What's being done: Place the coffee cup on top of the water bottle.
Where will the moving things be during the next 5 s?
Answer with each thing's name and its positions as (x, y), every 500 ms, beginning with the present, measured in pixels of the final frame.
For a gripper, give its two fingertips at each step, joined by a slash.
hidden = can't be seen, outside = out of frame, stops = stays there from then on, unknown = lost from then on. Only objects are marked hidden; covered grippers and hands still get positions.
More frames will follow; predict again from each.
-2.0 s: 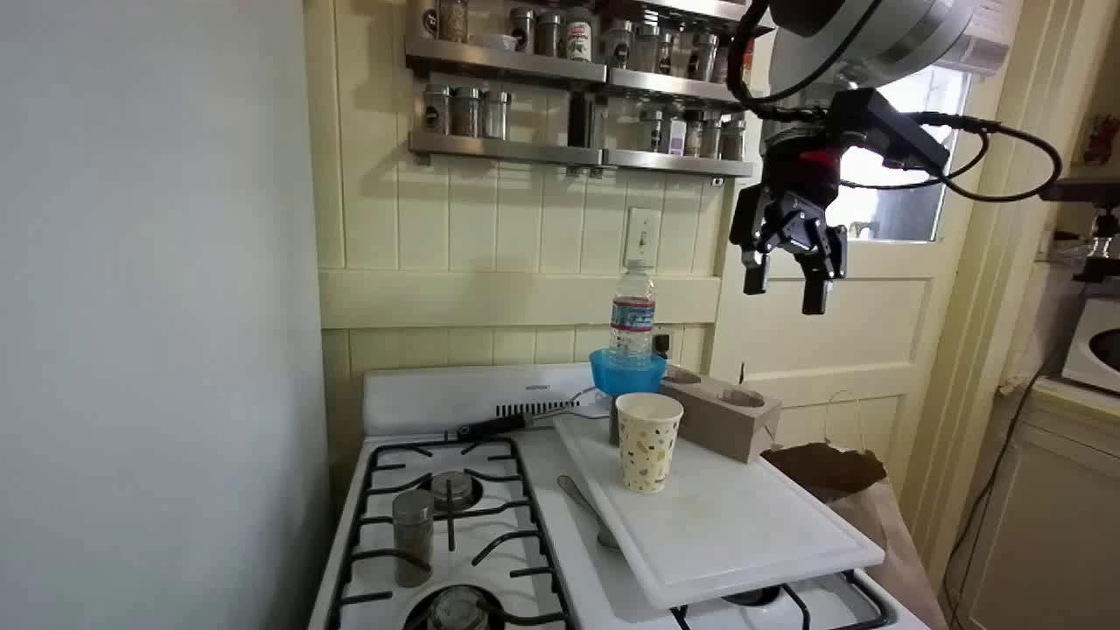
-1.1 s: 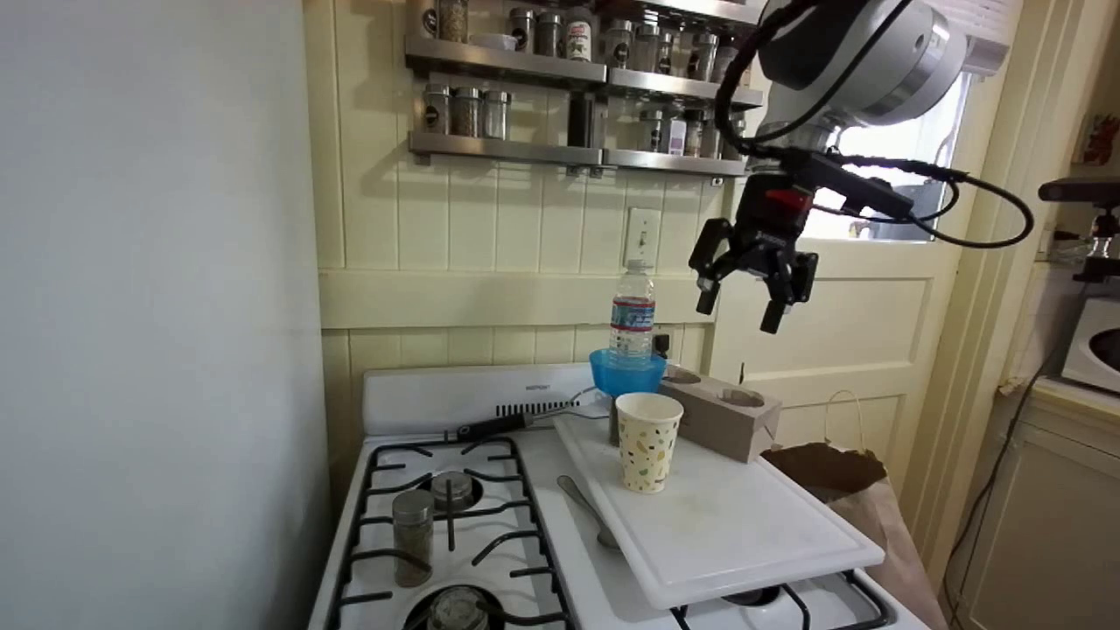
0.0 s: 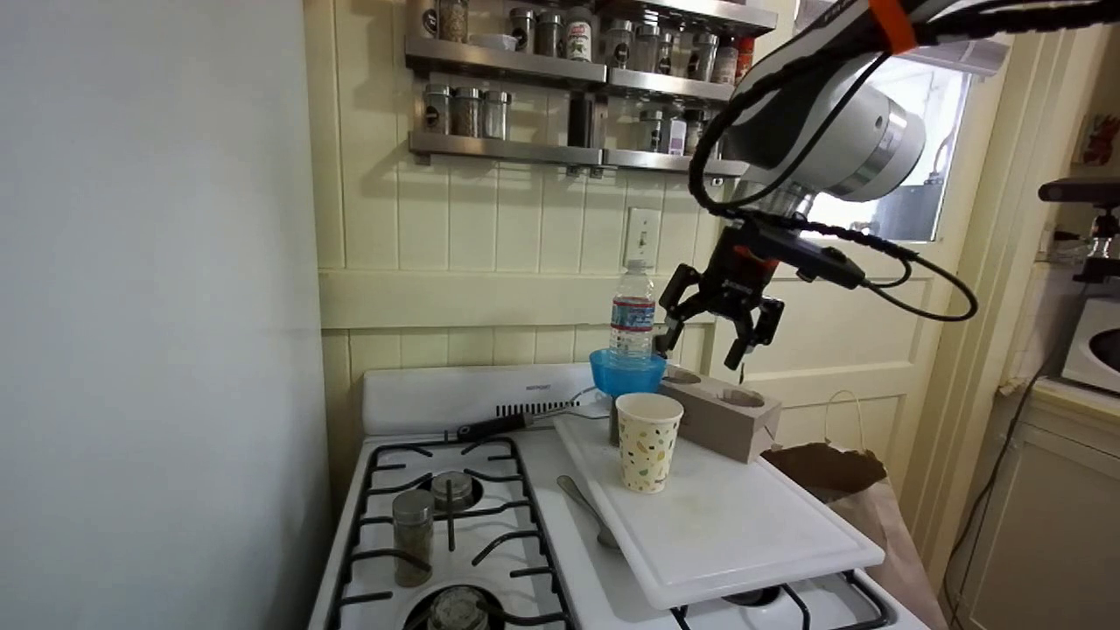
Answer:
speckled paper coffee cup: (647, 441) (647, 441) (647, 441) (642, 434) (636, 428) (653, 373) (715, 250) (746, 180) (720, 163) (689, 152) (684, 158)
gripper: (729, 365)/(672, 348) (704, 398)/(648, 379) (695, 412)/(650, 396) (682, 422)/(665, 416) (673, 416)/(672, 416) (682, 359)/(680, 358) (775, 232)/(773, 231) (802, 151)/(800, 150) (777, 142)/(776, 141) (728, 138)/(727, 137) (727, 147)/(726, 146)

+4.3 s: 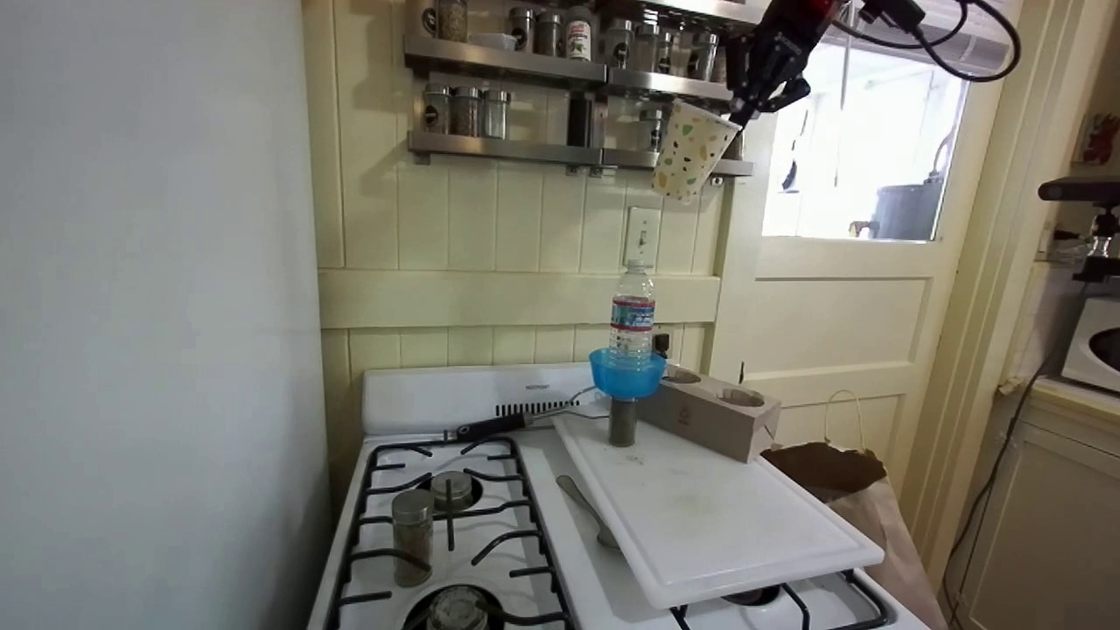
speckled paper coffee cup: (691, 151) (686, 156) (681, 162) (675, 169) (673, 177) (670, 186) (665, 191) (657, 193) (654, 193) stops
gripper: (734, 137)/(733, 137) (726, 143)/(725, 142) (728, 152)/(727, 151) (714, 153)/(713, 152) (712, 163)/(710, 162) (712, 174)/(710, 173) (698, 171)/(697, 170) (681, 180)/(680, 179) (691, 169)/(690, 169) (685, 171)/(684, 171) (683, 177)/(681, 177)

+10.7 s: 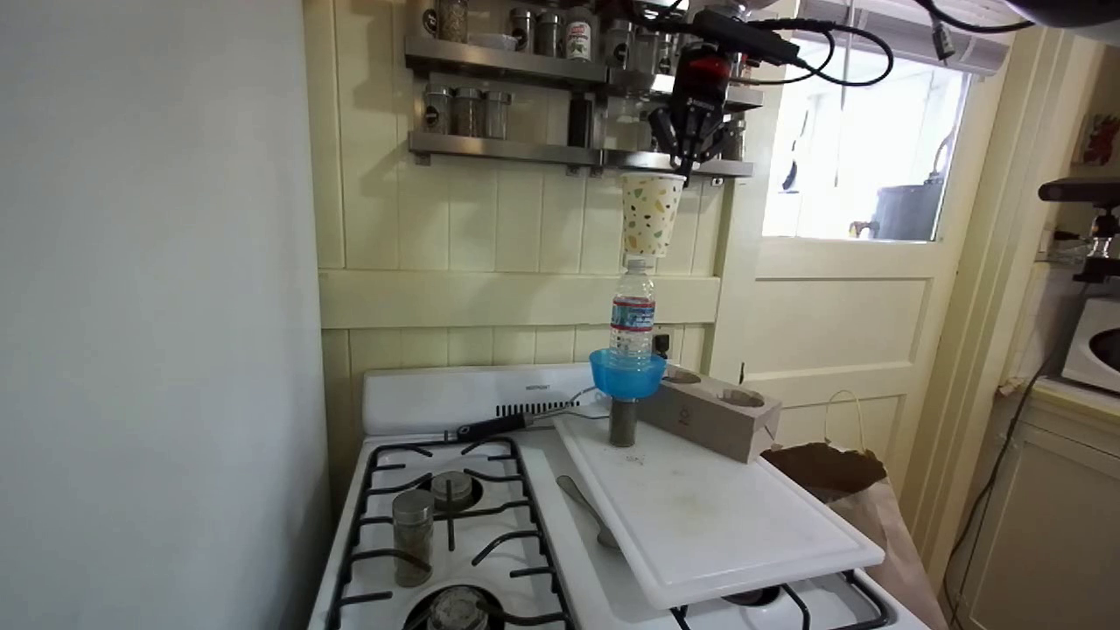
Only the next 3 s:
gripper: (683, 189)/(682, 188) (683, 190)/(681, 189) (681, 190)/(680, 189) (681, 191)/(679, 191) (680, 194)/(679, 194) (694, 196)/(665, 189) (708, 191)/(654, 178)

